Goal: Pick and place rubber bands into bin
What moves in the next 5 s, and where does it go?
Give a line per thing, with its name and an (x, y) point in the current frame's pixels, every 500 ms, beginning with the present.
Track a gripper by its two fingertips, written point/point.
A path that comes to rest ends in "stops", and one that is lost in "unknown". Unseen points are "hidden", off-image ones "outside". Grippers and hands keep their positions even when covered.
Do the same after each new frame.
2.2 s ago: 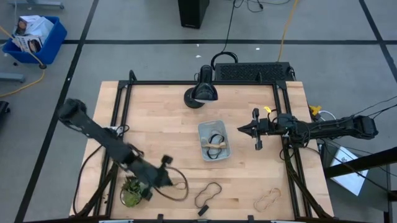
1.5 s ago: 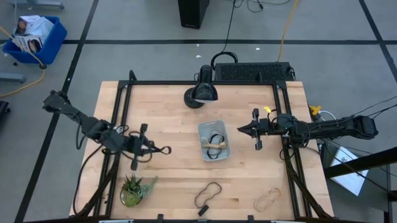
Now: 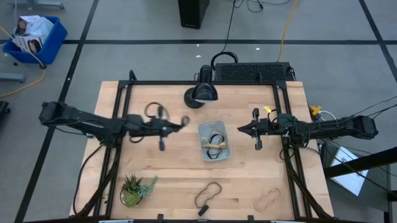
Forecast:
black rubber band: (185, 121) (214, 136) (218, 140) (215, 146) stops
robot's left gripper: (182, 127)/(182, 127) (213, 133)/(213, 133) (218, 140)/(218, 141) (217, 134)/(215, 144) (179, 135)/(179, 135) (170, 136)/(170, 136) (166, 135)/(166, 135) (166, 131)/(166, 133) stops
robot's right gripper: (238, 128)/(238, 128) (238, 128)/(238, 128) (238, 128)/(238, 128) (238, 129)/(238, 129) (238, 129)/(238, 129) (238, 130)/(238, 130) (238, 132)/(238, 132) (244, 142)/(244, 142) (248, 184)/(248, 182) (260, 203)/(258, 193) (262, 203)/(261, 196)

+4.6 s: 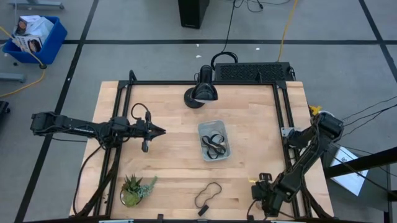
tan rubber band: (267, 200) (267, 201) hidden (248, 164) (256, 147) (251, 142) (233, 139) (219, 139) (214, 140) stops
robot's right gripper: (261, 203)/(260, 194) (261, 200)/(260, 197) (246, 188)/(246, 188) (249, 160)/(249, 160) (255, 140)/(255, 140) (254, 133)/(254, 133) (236, 132)/(236, 132) (217, 133)/(217, 133) (215, 135)/(215, 133) (218, 130)/(218, 123) (241, 118)/(241, 118)

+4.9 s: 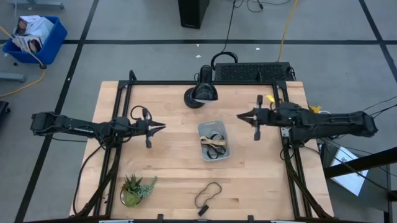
black rubber band: (208, 195) (208, 195) (208, 195) (208, 195) (208, 195) (208, 195) (208, 195) (205, 195) (202, 196) (196, 188) (187, 166)
robot's left gripper: (166, 125)/(166, 127) (166, 125)/(166, 127) (166, 125)/(166, 127) (170, 132)/(170, 132) (194, 164)/(193, 165) (208, 174)/(207, 186) (210, 180)/(209, 192) (210, 176)/(209, 187) (205, 183)/(205, 183) (201, 179)/(201, 179) (175, 154)/(175, 154)
robot's right gripper: (237, 116)/(237, 116) (250, 121)/(250, 121) (249, 127)/(249, 127) stops

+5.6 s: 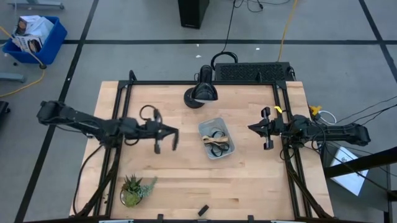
black rubber band: (176, 140) (207, 140) (219, 140) stops
robot's left gripper: (177, 130)/(177, 130) (214, 130)/(214, 130) (218, 135)/(218, 138) (209, 128)/(208, 135) (169, 131)/(169, 132) (155, 134)/(155, 134) (154, 131)/(154, 131) (154, 134)/(154, 134) (155, 137)/(155, 137) stops

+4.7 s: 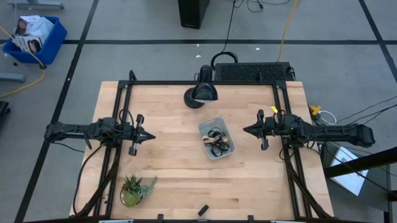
robot's right gripper: (243, 131)/(243, 131) (242, 135)/(242, 135) (236, 138)/(236, 138) (231, 145)/(231, 145) (226, 149)/(226, 149) (233, 140)/(233, 140) (240, 139)/(240, 139) (244, 134)/(244, 134) stops

